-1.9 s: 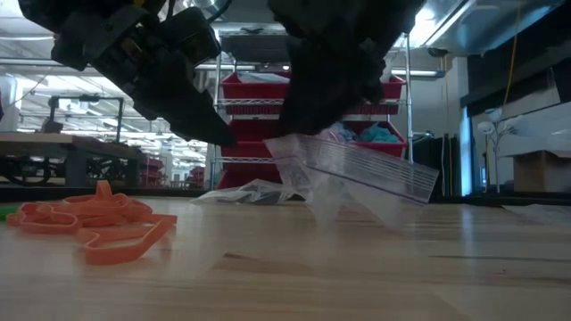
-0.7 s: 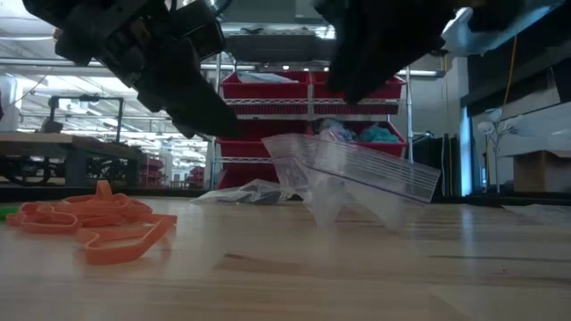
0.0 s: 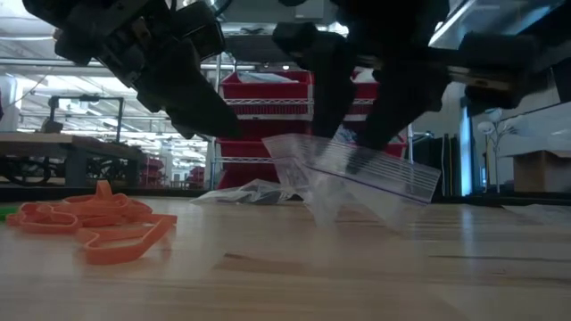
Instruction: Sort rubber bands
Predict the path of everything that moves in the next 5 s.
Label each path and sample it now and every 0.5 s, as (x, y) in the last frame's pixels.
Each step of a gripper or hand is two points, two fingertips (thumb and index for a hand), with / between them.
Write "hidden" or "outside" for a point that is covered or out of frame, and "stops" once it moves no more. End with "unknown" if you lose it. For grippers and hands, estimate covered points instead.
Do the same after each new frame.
clear zip bag: (350, 177) (367, 180) (324, 52) (287, 4) (276, 0) (270, 0) (265, 0) (263, 1) (254, 12) (230, 32) (230, 34)
robot's left gripper: (239, 138)/(233, 125) (239, 138)/(233, 126) (219, 32)/(206, 5) outside outside outside outside outside outside (224, 16)/(224, 16) outside
robot's right gripper: (348, 172)/(316, 158) (335, 188)/(330, 185) (293, 30)/(293, 30) outside outside outside outside outside outside outside outside

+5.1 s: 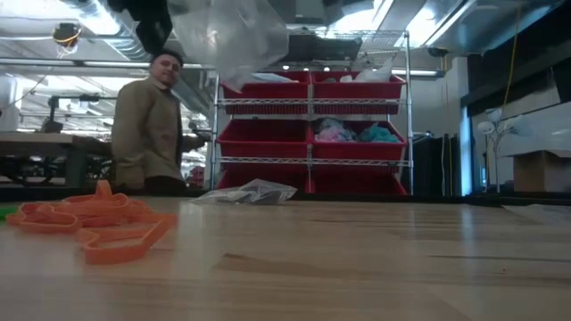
clear zip bag: (230, 34) (250, 2) (246, 0) (248, 0) (241, 4) (198, 7) (156, 10) (229, 95) (251, 156) (255, 177) (260, 177)
hand on the left: (142, 185)/(137, 193) (154, 186)/(149, 193) (144, 183)/(139, 191) (130, 189)/(124, 195) outside outside outside outside outside outside outside
robot's left gripper: outside outside outside outside outside outside (215, 70)/(215, 70) (202, 51)/(202, 51) (204, 80)/(205, 74) (210, 109)/(214, 101) (209, 99)/(211, 88)
robot's right gripper: outside outside outside outside outside outside outside (244, 66)/(244, 66) (245, 161)/(247, 161) (260, 85)/(265, 91) (312, 84)/(309, 88)

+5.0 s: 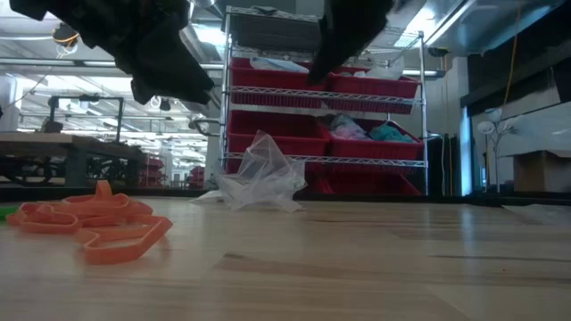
hand on the left: outside outside outside outside outside outside (426, 126)/(422, 131) (423, 134)/(419, 138) (420, 142)/(417, 145) (415, 145)/(411, 149) (405, 143)/(401, 147)
hand on the right: outside outside outside outside outside outside (460, 152)/(456, 158) (446, 147)/(441, 152) (432, 142)/(427, 146) (417, 134)/(412, 137) (401, 121)/(395, 123)
robot's left gripper: (209, 99)/(211, 88) (198, 94)/(200, 83) (199, 94)/(202, 83) (199, 94)/(202, 83) (201, 93)/(203, 82) (203, 101)/(207, 88) (203, 104)/(209, 88) (201, 91)/(204, 72) outside outside outside
robot's right gripper: (312, 84)/(309, 88) (318, 129)/(319, 130) (265, 70)/(273, 81) (264, 70)/(275, 87) (268, 87)/(288, 101) (273, 137)/(281, 138) (252, 168)/(263, 161) (263, 121)/(264, 121) outside outside outside

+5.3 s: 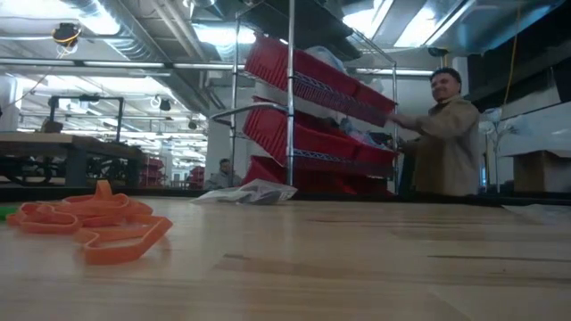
wire cart with red bins and floral cloth: (315, 123) (315, 121) (312, 120) (321, 118) (350, 118) (363, 119) (362, 123) (354, 125) (347, 127) (344, 128) (341, 128)
hand on the left: (399, 142)/(395, 146) (395, 144)/(390, 149) (379, 147)/(374, 151) (362, 147)/(358, 151) outside outside outside outside outside outside outside
hand on the right: (392, 113)/(385, 115) (370, 102)/(362, 99) (364, 101)/(358, 99) (362, 103)/(356, 102) outside outside outside outside outside outside outside

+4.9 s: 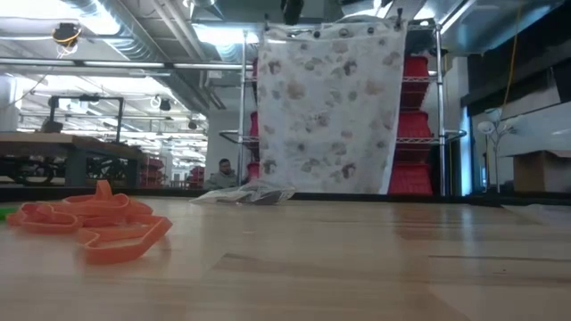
clear zip bag: hidden hidden (241, 0) (240, 0) (234, 0) (232, 0) (232, 5) (226, 18) (203, 37) (199, 47) (192, 99)
hand on the left: outside outside outside (222, 135)/(227, 138) (209, 129)/(214, 133) (209, 124)/(214, 128) (215, 123)/(220, 126) (220, 123)/(225, 127) (221, 123)/(227, 127) (222, 123)/(227, 127) outside
hand on the right: outside outside outside outside (226, 130)/(226, 134) (227, 131)/(231, 135) (232, 133)/(236, 137) (237, 133)/(241, 137) stops
robot's left gripper: outside outside outside outside outside outside outside outside outside outside (205, 55)/(205, 55)
robot's right gripper: outside outside outside outside outside outside outside outside outside outside outside/(240, 10)

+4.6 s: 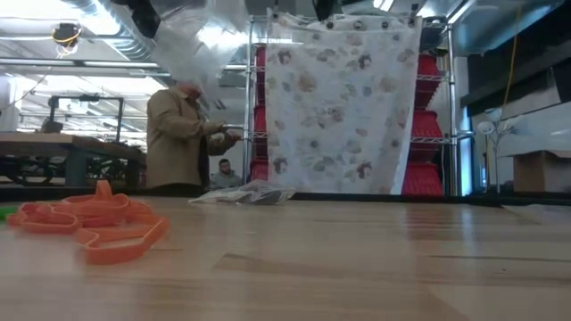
clear zip bag: (200, 49) (190, 111) (190, 139) (188, 160) (183, 156) (183, 158) (186, 162) (186, 163) (186, 163) (199, 166) (206, 167)
robot's left gripper: (204, 1)/(204, 1) (205, 79)/(205, 79) (206, 142)/(206, 142) (213, 137)/(213, 137) (213, 140)/(213, 140) (214, 139)/(214, 139) (214, 139)/(214, 139) (215, 138)/(215, 138) (216, 137)/(216, 137) (225, 140)/(225, 140) (235, 143)/(235, 143)
robot's right gripper: outside (235, 26)/(235, 33) (226, 117)/(224, 109) (236, 152)/(230, 143) (240, 161)/(231, 152) (233, 130)/(228, 121) (251, 156)/(245, 146) (283, 175)/(280, 171) (306, 149)/(310, 154) (269, 131)/(281, 148) (273, 137)/(286, 153)

